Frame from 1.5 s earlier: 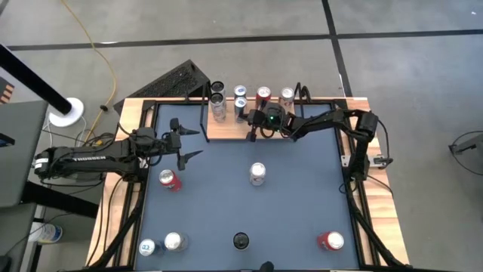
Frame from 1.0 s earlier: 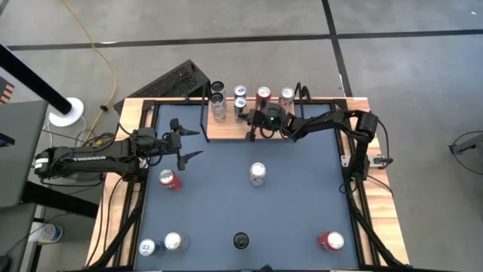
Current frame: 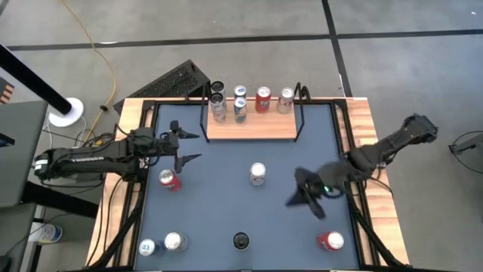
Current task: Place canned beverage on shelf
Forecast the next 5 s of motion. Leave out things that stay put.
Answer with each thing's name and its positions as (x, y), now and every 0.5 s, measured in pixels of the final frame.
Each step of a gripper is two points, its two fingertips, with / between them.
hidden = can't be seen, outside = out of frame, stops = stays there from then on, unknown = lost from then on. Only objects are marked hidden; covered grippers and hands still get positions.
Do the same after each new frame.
robot's right gripper: (287, 206)/(287, 206) (329, 240)/(329, 240) (330, 229)/(330, 229) (331, 234)/(331, 234) (323, 231)/(325, 225) (322, 236)/(326, 220) (326, 236)/(332, 220) (327, 234)/(334, 219) (332, 226)/(339, 212) (338, 233)/(349, 221) (333, 235)/(343, 222)

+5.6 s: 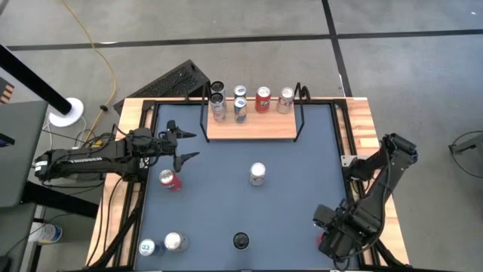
robot's right gripper: (329, 238)/(336, 224) (325, 231)/(334, 219) (322, 235)/(336, 218) (332, 244)/(346, 227) (331, 250)/(344, 231) (327, 249)/(340, 230) (328, 248)/(340, 230) (329, 248)/(340, 230) (331, 247)/(337, 233) (323, 238)/(328, 223) (301, 213)/(303, 197)

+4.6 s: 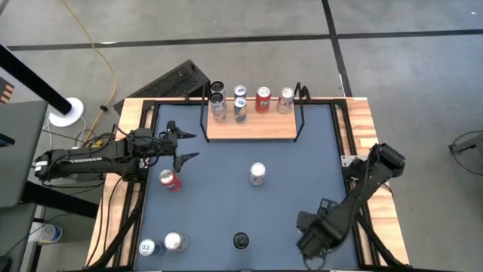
red soda can: hidden hidden hidden (278, 159) (269, 130) (273, 115) (272, 113) hidden (269, 117) (269, 122) (267, 121)
robot's right gripper: (320, 235)/(325, 220) (298, 209)/(299, 193) (291, 189)/(291, 174) (290, 164)/(291, 149) (278, 133)/(282, 120) (279, 125)/(284, 114) (277, 127)/(282, 115) (268, 127)/(273, 110) (277, 132)/(281, 117) (280, 124)/(280, 124) (278, 121)/(278, 121)

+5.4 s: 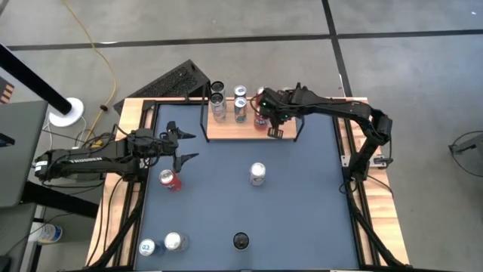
robot's right gripper: (272, 119)/(272, 119) (261, 127)/(261, 127) (263, 120)/(263, 120) (260, 123)/(260, 123) (258, 120)/(258, 120) (256, 119)/(256, 119) (258, 115)/(258, 115) (258, 119)/(258, 119) (269, 138)/(269, 138) (282, 174)/(282, 174) (261, 168)/(261, 163)

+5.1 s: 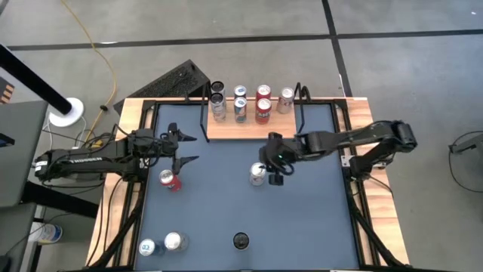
silver soda can: (257, 175) (257, 175) (257, 175) (270, 161) (280, 126) (280, 122) (280, 120) (280, 118) (281, 116) (285, 114) hidden
robot's right gripper: (259, 167)/(259, 160) (258, 176)/(258, 157) (256, 180)/(256, 162) (269, 163)/(270, 150) (277, 129)/(281, 118) (277, 125)/(283, 113) (276, 123)/(284, 107) (271, 122)/(274, 114) (270, 116)/(270, 116) (275, 112)/(275, 112) (275, 116)/(275, 116)

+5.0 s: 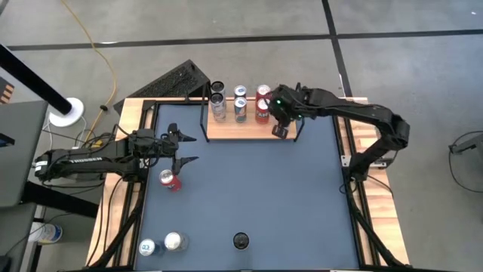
robot's left gripper: (197, 140)/(199, 156) (197, 140)/(199, 156) (197, 140)/(199, 156) (197, 140)/(199, 156) (197, 140)/(199, 156) (197, 140)/(199, 156) (195, 142)/(196, 158) (193, 151)/(193, 169) (201, 176)/(202, 195) (239, 220)/(236, 242) (248, 235)/(241, 256)
robot's right gripper: (275, 116)/(275, 116) (280, 130)/(280, 130) (283, 123)/(283, 123) (284, 117)/(284, 117) (284, 112)/(284, 112) (281, 127)/(281, 127) (278, 161)/(278, 161) (276, 183)/(276, 183) (280, 193)/(280, 193) stops

